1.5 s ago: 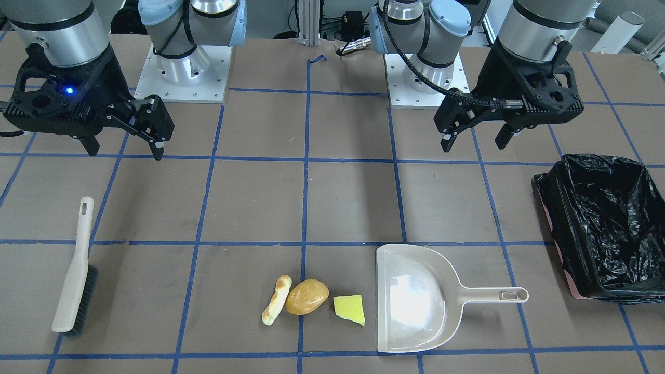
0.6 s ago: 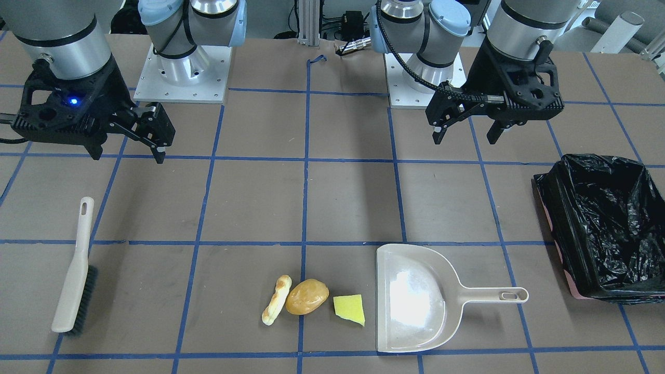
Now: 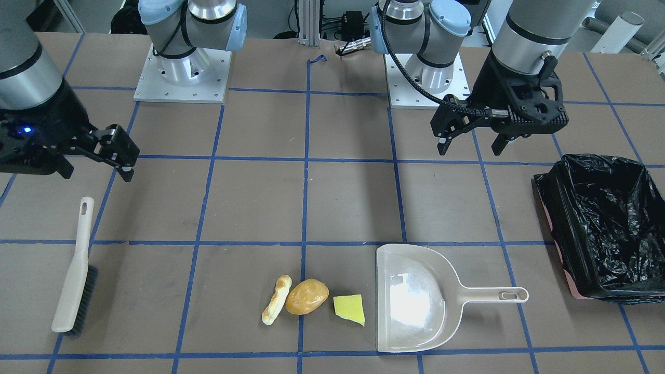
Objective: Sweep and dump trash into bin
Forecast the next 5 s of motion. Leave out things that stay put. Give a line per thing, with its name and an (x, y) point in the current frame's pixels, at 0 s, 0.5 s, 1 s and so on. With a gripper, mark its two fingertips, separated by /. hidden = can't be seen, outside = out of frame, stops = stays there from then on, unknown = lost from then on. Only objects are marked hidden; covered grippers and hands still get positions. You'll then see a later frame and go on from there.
white hand brush: (76, 274) (76, 274) (76, 274) (76, 274) (76, 274) (84, 273) (98, 272) (120, 275) (145, 286) (170, 290) (195, 287)
robot's left gripper: (490, 155)/(440, 154) (471, 186)/(427, 183) (478, 215)/(435, 212) (482, 243)/(442, 222) (509, 269)/(474, 237) (492, 302)/(473, 263) (483, 311)/(472, 272) (484, 312)/(475, 277) (482, 304)/(479, 289) stops
robot's right gripper: (127, 179)/(72, 176) (72, 216)/(20, 214) (88, 228)/(46, 225) (99, 232)/(61, 229) (106, 229)/(73, 227) (99, 225)/(88, 224) (99, 219)/(87, 219) (136, 219)/(124, 220) (163, 230)/(150, 231) (178, 237)/(166, 238) (206, 233)/(194, 234)

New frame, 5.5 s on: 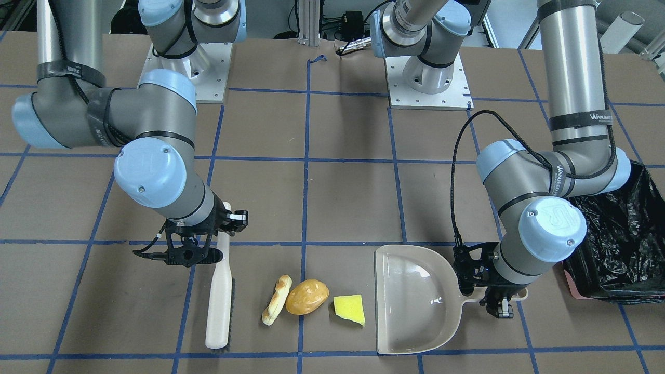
white hand brush: (220, 284) (237, 286) (254, 289) (270, 288) (287, 287) (305, 283) (323, 279) (344, 274) (358, 271) (347, 271) (337, 270)
pale curved pastry: (277, 299) (277, 299) (278, 299) (291, 299) (305, 299) (321, 295) (337, 291) (358, 288) (376, 287) stops
brown potato: (306, 297) (306, 297) (307, 297) (319, 294) (330, 291) (345, 288) (360, 285) (380, 285) (398, 285) stops
yellow sponge piece: (350, 309) (350, 309) (350, 309) (354, 309) (358, 309) (369, 310) (380, 312) (390, 318) (397, 323) stops
robot's right gripper: (232, 231)/(220, 232) (251, 234)/(239, 235) (264, 235)/(253, 235) (280, 238)/(269, 238) (300, 237)/(289, 236) (323, 235)/(312, 234) (338, 229)/(328, 228) (362, 225)/(352, 224) (384, 224)/(373, 222) (395, 220)/(384, 217) (375, 221)/(364, 219)

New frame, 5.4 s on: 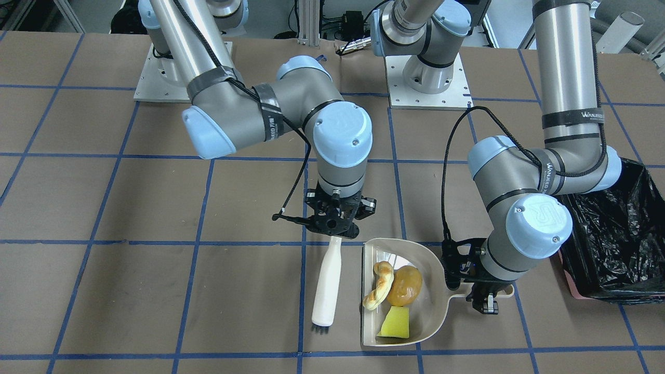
white hand brush: (329, 270) (222, 277) (120, 284) (101, 285) (81, 286) (63, 287) (66, 284) (68, 283) stops
white dustpan: (414, 292) (434, 284) (457, 274) (519, 248) (580, 221) (640, 195) (657, 199) (661, 200) (658, 199) (656, 199) (639, 206)
pale curved pastry: (380, 285) (405, 277) (433, 268) (498, 243) (564, 217) (628, 192) (653, 199) hidden hidden hidden hidden
brown potato: (404, 286) (433, 278) (465, 268) (530, 242) (595, 215) (657, 190) hidden hidden hidden (601, 241) (601, 241)
yellow sponge piece: (395, 323) (421, 317) (451, 309) (517, 280) (584, 251) (649, 224) (660, 228) (649, 231) (627, 233) (605, 235) (596, 236)
robot's left gripper: (469, 299)/(467, 285) (472, 302)/(469, 287) (515, 280)/(511, 265) (584, 241)/(578, 226) outside/(659, 191) outside outside outside outside outside outside
robot's right gripper: (346, 219)/(334, 217) (266, 216)/(253, 214) (146, 224)/(132, 223) (79, 234)/(66, 233) (74, 235)/(62, 234) (85, 234)/(73, 234) (89, 234)/(78, 233) (92, 232)/(80, 232) (96, 232)/(73, 231) (95, 226)/(54, 225) (135, 205)/(89, 205)

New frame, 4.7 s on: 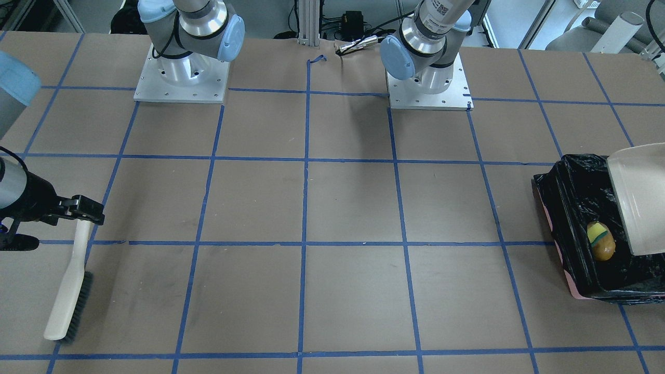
white dustpan: (655, 198) (608, 220) (524, 257) (465, 289) (437, 305) (428, 306) (430, 303) (431, 301) stops
robot's left gripper: outside outside (587, 263)/(581, 247) (524, 295)/(520, 280) (492, 311)/(488, 296) (485, 312)/(482, 297) (489, 311)/(487, 296) (490, 310)/(487, 295) (487, 308)/(485, 293) (486, 306)/(483, 290) (492, 308)/(484, 282)
robot's right gripper: (103, 221)/(60, 221) (155, 188)/(107, 187) (169, 137)/(118, 137) (171, 137)/(120, 136) (173, 137)/(122, 136) (173, 137)/(122, 136) (172, 137)/(121, 136) stops

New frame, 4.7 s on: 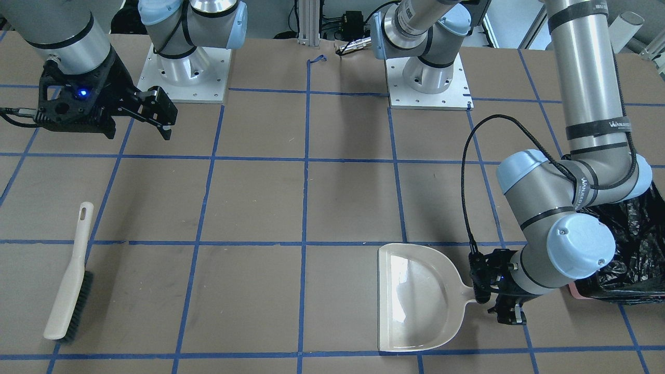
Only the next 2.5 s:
robot's left gripper: (489, 309)/(484, 286) (494, 302)/(484, 276) (515, 250)/(488, 225) (531, 200)/(476, 174) (506, 165)/(455, 156) (491, 153)/(444, 154)

